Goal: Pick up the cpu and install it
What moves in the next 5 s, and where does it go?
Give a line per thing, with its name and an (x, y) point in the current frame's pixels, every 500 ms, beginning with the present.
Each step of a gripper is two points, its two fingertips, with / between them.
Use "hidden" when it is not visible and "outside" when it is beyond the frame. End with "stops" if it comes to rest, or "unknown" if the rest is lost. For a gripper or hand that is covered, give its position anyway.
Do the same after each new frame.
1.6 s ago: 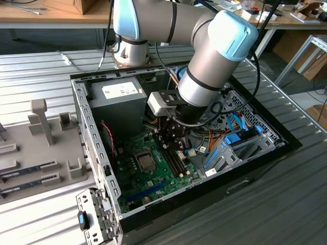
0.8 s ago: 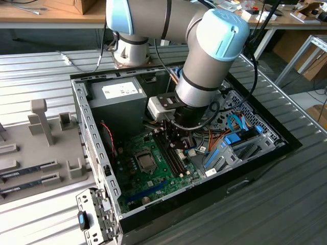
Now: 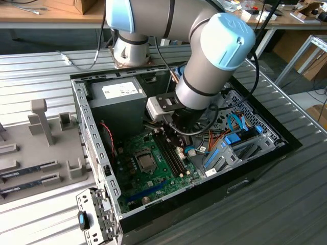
gripper: (165, 140)/(165, 140) (161, 133)/(161, 133) (159, 131)/(159, 131) (156, 129)/(156, 129) (153, 128)/(153, 129) (152, 128)/(152, 129) (152, 129)/(152, 129) (152, 130)/(152, 130) (152, 131)/(153, 131) (153, 131)/(153, 131) (154, 133)/(154, 133)

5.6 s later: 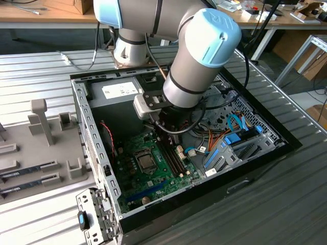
gripper: (156, 140)/(156, 140) (157, 140)/(157, 141) (157, 139)/(157, 139) (156, 139)/(156, 139) (157, 140)/(157, 140) (157, 142)/(158, 142) (158, 143)/(158, 143) (159, 144)/(159, 144) (159, 146)/(159, 146) (160, 147)/(160, 147) (161, 149)/(161, 149)

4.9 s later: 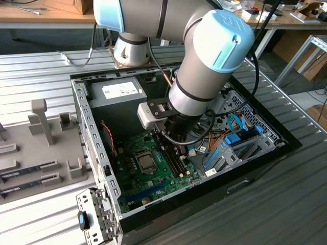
gripper: (161, 149)/(161, 149) (161, 150)/(161, 151) (161, 152)/(162, 152) (161, 153)/(161, 153) (163, 158)/(163, 158) (164, 159)/(164, 159) (163, 160)/(163, 161) (162, 161)/(162, 162) (159, 162)/(160, 163) stops

